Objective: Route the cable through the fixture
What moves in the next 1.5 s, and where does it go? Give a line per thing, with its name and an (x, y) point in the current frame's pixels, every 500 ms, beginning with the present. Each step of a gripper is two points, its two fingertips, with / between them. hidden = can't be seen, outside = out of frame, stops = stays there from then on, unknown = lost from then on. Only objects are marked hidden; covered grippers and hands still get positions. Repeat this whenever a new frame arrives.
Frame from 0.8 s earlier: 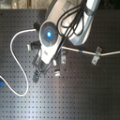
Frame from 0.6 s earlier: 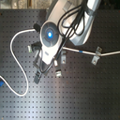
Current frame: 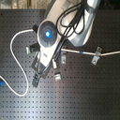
white cable: (51, 51) (51, 52) (52, 53) (53, 54)
robot's right gripper: (55, 48)/(55, 47) (55, 50)/(55, 49) (56, 52)/(56, 51) (57, 52)/(57, 51)

